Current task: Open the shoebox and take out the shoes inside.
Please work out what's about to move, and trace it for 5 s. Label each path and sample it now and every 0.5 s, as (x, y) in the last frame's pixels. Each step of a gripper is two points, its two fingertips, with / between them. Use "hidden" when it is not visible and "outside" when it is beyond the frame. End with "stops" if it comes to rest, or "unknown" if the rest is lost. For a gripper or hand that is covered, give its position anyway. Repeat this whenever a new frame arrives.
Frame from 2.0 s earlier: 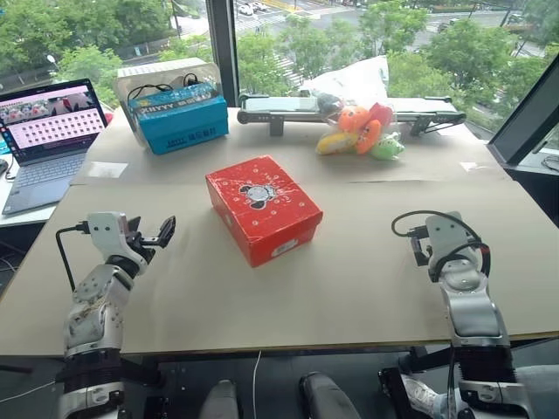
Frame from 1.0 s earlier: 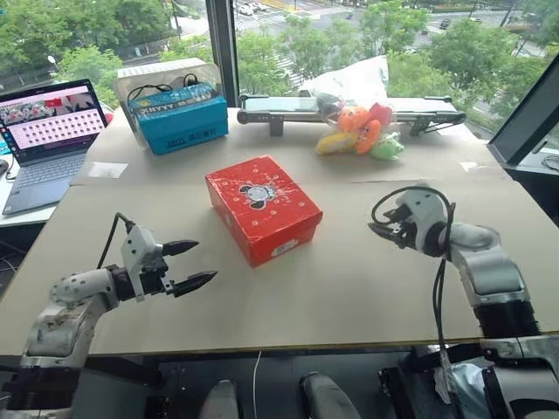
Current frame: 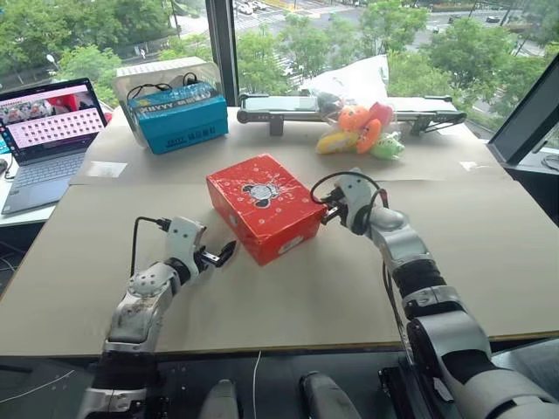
red shoebox with hinged lid: (266, 208) (266, 208) (266, 208) (267, 209) (272, 225) (274, 244) (273, 251) (269, 254) (269, 254) (261, 250) (239, 239)
left gripper: (204, 230)/(236, 241) (196, 230)/(229, 237) (202, 230)/(214, 232) (222, 229)/(229, 230) (228, 241)/(233, 244) (227, 259)/(231, 262) (215, 255)/(224, 266) (191, 238)/(209, 263) (173, 236)/(187, 265) (160, 236)/(172, 268) (134, 222)/(147, 257)
right gripper: (320, 202)/(323, 209) (318, 204)/(322, 211) (317, 206)/(321, 213) (316, 215)/(318, 221) (315, 241)/(318, 246) (322, 262)/(325, 267) (331, 267)/(334, 271) (343, 261)/(347, 265) (334, 260)/(336, 263) (297, 251)/(299, 255) (250, 228)/(253, 231)

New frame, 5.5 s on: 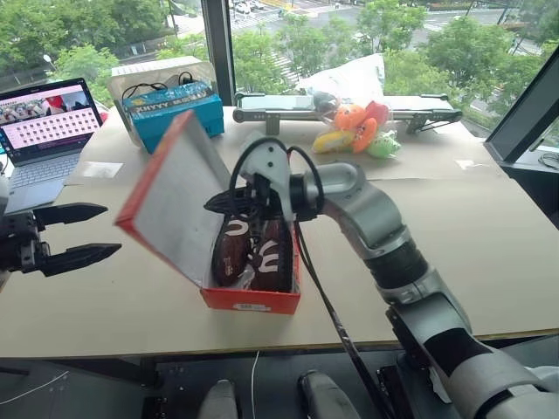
red shoebox with hinged lid: (218, 229) (213, 250) (215, 251) (215, 251) (215, 251) (215, 251) (216, 254) (218, 259) (221, 264) (223, 265) (229, 258)
brown shoe with white laces: (273, 253) (268, 253) (268, 253) (268, 253) (268, 253) (268, 253) (270, 254) (273, 256) (276, 257) (273, 236) (280, 219)
left gripper: (108, 209)/(122, 246) (46, 158)/(63, 196) (105, 193)/(118, 231) (176, 236)/(185, 274) (184, 235)/(192, 273) (187, 233)/(196, 272) (189, 232)/(198, 270) (190, 230)/(200, 268) (191, 227)/(201, 266) (191, 223)/(202, 263) (194, 223)/(204, 262)
right gripper: (204, 205)/(206, 208) (188, 216)/(190, 218) (213, 223)/(218, 220) (243, 230)/(251, 222) (247, 237)/(258, 219) (250, 234)/(258, 216) (253, 243)/(260, 226) (256, 245)/(261, 233) (259, 248)/(263, 240) (264, 230)/(266, 225) (279, 211)/(281, 206)

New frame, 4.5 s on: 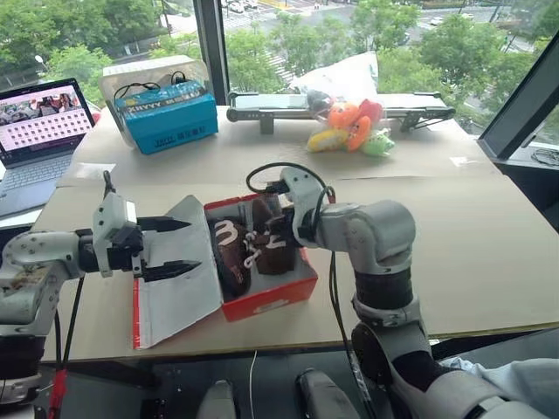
brown shoe with white laces: (273, 236) (280, 219) (281, 167) (342, 209) (342, 208) (359, 218) stops
left gripper: (191, 223)/(202, 263) (194, 223)/(204, 262) (197, 221)/(205, 258) (197, 220)/(205, 258) (197, 219)/(206, 257) stops
right gripper: (264, 230)/(266, 225) (279, 211)/(281, 206) (285, 160)/(287, 155) (347, 203)/(350, 198) (350, 203)/(353, 197) (379, 203)/(381, 198) (358, 171)/(362, 165) (267, 202)/(279, 196) (235, 226)/(245, 216) (229, 237)/(239, 220) (224, 244)/(232, 226)

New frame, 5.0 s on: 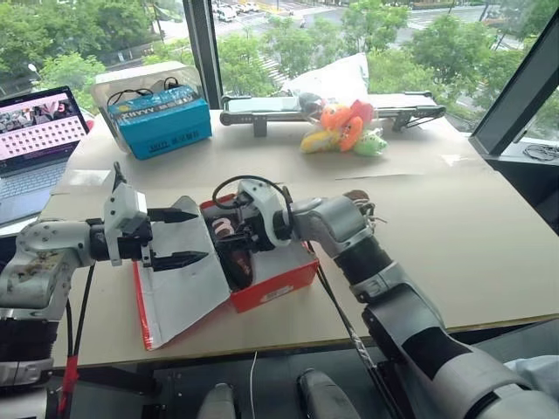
red shoebox with hinged lid: (223, 263) (223, 263) (224, 258) (225, 253) stops
brown shoe with white laces: (359, 218) (359, 218) (359, 218) (359, 218) (359, 218) (369, 220) (391, 222) (379, 221) (367, 220) (360, 219) (361, 220)
brown shoe with white laces: (232, 252) (232, 252) (236, 242) (240, 229) (247, 195) (353, 150) (421, 196) (419, 182) (418, 168) (414, 158) (406, 181)
right gripper: (224, 244)/(232, 226) (226, 238)/(230, 233) (231, 227)/(235, 222) (238, 213)/(241, 208) (247, 176)/(250, 171) (357, 131)/(359, 125) (417, 180)/(420, 174) (416, 165)/(419, 159) (415, 150)/(418, 144) (414, 141)/(416, 135) (403, 171)/(406, 165)

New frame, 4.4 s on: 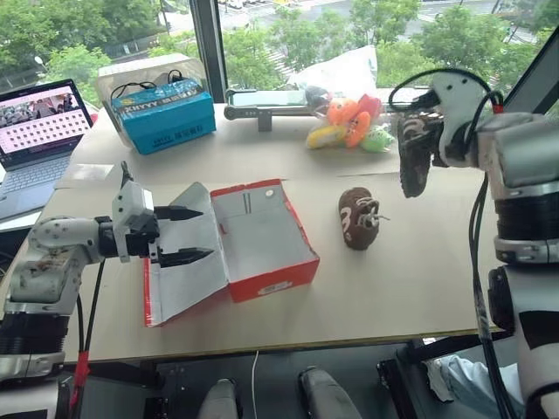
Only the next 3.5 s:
brown shoe with white laces: (416, 154) (408, 177) (400, 200) (393, 214) stops
left gripper: (204, 214)/(214, 251) (204, 215)/(215, 252) (205, 217)/(215, 254) (204, 217)/(215, 254) (200, 215)/(213, 250) (167, 205)/(192, 229) (140, 224)/(171, 236) (113, 244)/(149, 242)
right gripper: (416, 135)/(418, 129) (405, 165)/(408, 159) (395, 194)/(398, 189) (386, 209)/(392, 202) (387, 186)/(393, 179) (387, 178)/(396, 172) (387, 224)/(394, 219) (386, 271)/(393, 265)

